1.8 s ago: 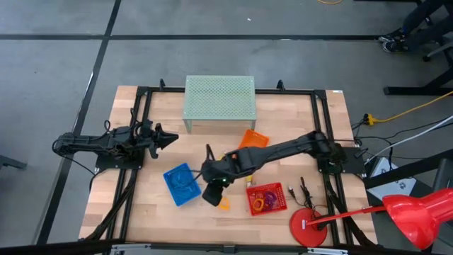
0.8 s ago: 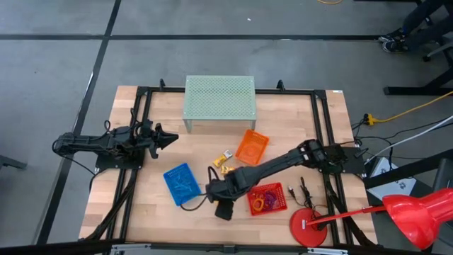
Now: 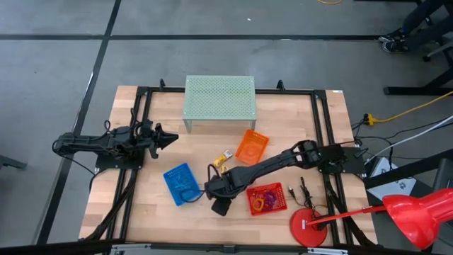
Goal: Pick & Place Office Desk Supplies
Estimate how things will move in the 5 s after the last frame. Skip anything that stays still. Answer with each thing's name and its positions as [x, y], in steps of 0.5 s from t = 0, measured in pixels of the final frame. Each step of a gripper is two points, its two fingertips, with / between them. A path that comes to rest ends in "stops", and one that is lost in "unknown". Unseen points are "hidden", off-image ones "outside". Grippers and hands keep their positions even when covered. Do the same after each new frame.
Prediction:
orange hair tie: hidden hidden [226, 202] hidden hidden hidden hidden hidden hidden hidden [255, 199]
robot's left gripper: [178, 137]/[178, 138] [178, 137]/[178, 138] [178, 137]/[178, 138] [178, 137]/[178, 138] [178, 137]/[178, 138] [178, 137]/[178, 138] [178, 137]/[178, 138] [178, 137]/[178, 137] [178, 137]/[178, 137] [178, 137]/[178, 137] [175, 125]/[175, 126]
robot's right gripper: [223, 202]/[227, 196] [224, 204]/[227, 198] [229, 195]/[229, 194] [212, 191]/[213, 191] [227, 174]/[227, 174] [260, 196]/[260, 196] [259, 200]/[259, 200] [267, 195]/[267, 195] [261, 200]/[261, 200] [260, 202]/[263, 200] [243, 195]/[248, 190]

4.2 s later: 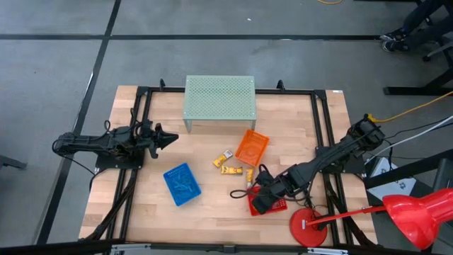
robot's left gripper: [178, 137]/[178, 137] [178, 136]/[178, 137] [173, 120]/[173, 120] [172, 120]/[171, 120] [176, 124]/[176, 124] [203, 136]/[207, 144] [218, 146]/[226, 154] [226, 151]/[235, 156] [222, 155]/[231, 159] [220, 161]/[229, 165] [236, 159]/[237, 160]
robot's right gripper: [260, 200]/[261, 199] [258, 204]/[262, 201] [236, 175]/[241, 170] [242, 150]/[248, 145] [255, 135]/[261, 129] [260, 131]/[266, 125] [259, 136]/[264, 129] [296, 131]/[298, 123] [319, 152]/[315, 143] stops

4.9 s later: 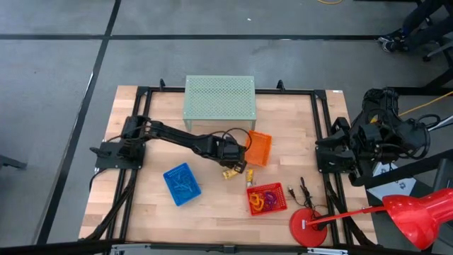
yellow tube: [233, 171] [233, 171] [233, 171] [233, 171] [233, 171] [233, 171] [233, 171] [234, 171] [243, 165] [253, 158] [262, 152]
robot's left gripper: [233, 161]/[234, 162] [244, 149]/[245, 150] [258, 145]/[261, 147] [258, 146]/[264, 151] [236, 165]/[240, 174] [230, 164]/[234, 173] [230, 168]/[235, 177] [232, 172]/[234, 174] [240, 166]/[241, 167] [261, 145]/[263, 146] [262, 146]/[266, 150]
robot's right gripper: [320, 152]/[316, 142] [325, 164]/[319, 153] [326, 167]/[320, 155] [327, 169]/[320, 157] [326, 170]/[319, 158] [332, 165]/[323, 156] [317, 162]/[313, 152] [309, 167]/[307, 156] stops

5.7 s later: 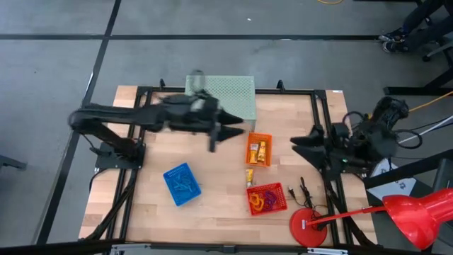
yellow and white tube: [249, 177] [249, 177] [249, 177] [249, 177] hidden hidden hidden hidden [245, 178] [245, 162] [244, 147]
robot's left gripper: [245, 121]/[245, 130] [182, 122]/[177, 134] [146, 126]/[138, 135] [145, 128]/[137, 137] [147, 131]/[140, 139] [148, 130]/[140, 139] [150, 131]/[144, 140] stops
robot's right gripper: [292, 147]/[291, 140] [231, 135]/[236, 131] [216, 145]/[224, 144] [234, 174]/[242, 172] [243, 183]/[254, 180] [243, 183]/[254, 180] [241, 179]/[248, 177] [240, 184]/[248, 182] [242, 183]/[244, 182] [221, 173]/[224, 172] [236, 146]/[240, 145]

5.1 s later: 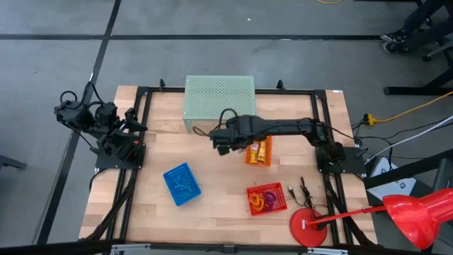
yellow and white tube: [244, 144] [254, 147] [261, 151] [260, 151] [257, 150] [254, 149] stops
robot's left gripper: [151, 131]/[144, 139] [151, 131]/[145, 139] [151, 131]/[145, 139] [151, 130]/[145, 138] [153, 130]/[148, 138] [165, 144]/[164, 151] [174, 159]/[178, 166] [175, 181]/[179, 189] [174, 188]/[183, 188] [188, 202]/[196, 204] [176, 198]/[185, 197]
robot's right gripper: [237, 142]/[241, 141] [260, 143]/[264, 142] [260, 147]/[263, 146] [256, 149]/[264, 148] [248, 149]/[258, 147] [236, 135]/[246, 133] [239, 133]/[248, 128] [240, 137]/[248, 129] [239, 135]/[247, 127] [239, 134]/[246, 125] [239, 131]/[246, 123]

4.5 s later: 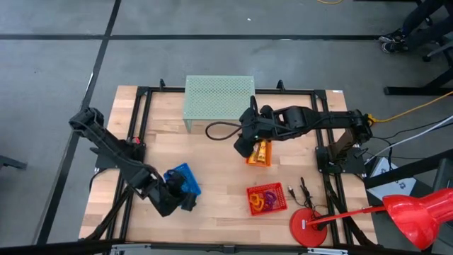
robot's left gripper: [188, 202]/[196, 204] [176, 198]/[185, 197] [189, 197]/[196, 196] [193, 202]/[201, 199] [190, 196]/[199, 192] [169, 181]/[177, 177] [166, 186]/[175, 182] [170, 192]/[179, 188] [167, 192]/[176, 188] [175, 192]/[183, 188] [174, 193]/[183, 189]
robot's right gripper: [239, 134]/[246, 125] [239, 131]/[246, 123] [239, 128]/[245, 120] [238, 128]/[243, 119] [237, 126]/[242, 116] [238, 121]/[243, 112] stops

